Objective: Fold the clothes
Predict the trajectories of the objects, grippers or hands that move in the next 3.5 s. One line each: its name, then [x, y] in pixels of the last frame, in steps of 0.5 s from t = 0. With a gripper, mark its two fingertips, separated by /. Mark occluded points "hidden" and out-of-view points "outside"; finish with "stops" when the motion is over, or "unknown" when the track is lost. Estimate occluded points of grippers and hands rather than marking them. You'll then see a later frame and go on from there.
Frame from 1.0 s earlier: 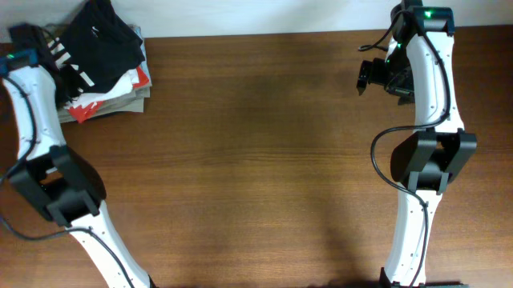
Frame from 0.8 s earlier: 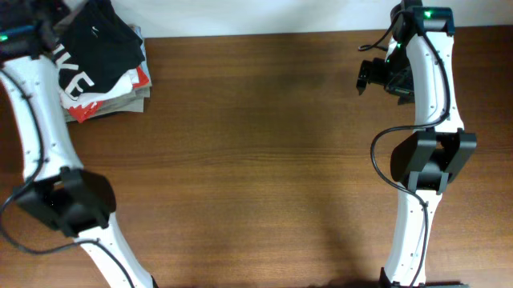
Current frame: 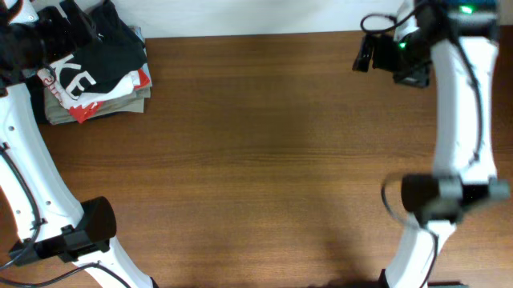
robot's left gripper: [53, 51]/[95, 27] [60, 66]/[102, 41] [61, 66]/[102, 42] [61, 66]/[102, 42] [66, 71]/[106, 47] [119, 155]/[167, 157] [118, 188]/[160, 181] [118, 188]/[160, 181]
robot's right gripper: [354, 68]/[394, 79] [409, 104]/[473, 100] [366, 162]/[410, 157] [362, 172]/[399, 174] stops

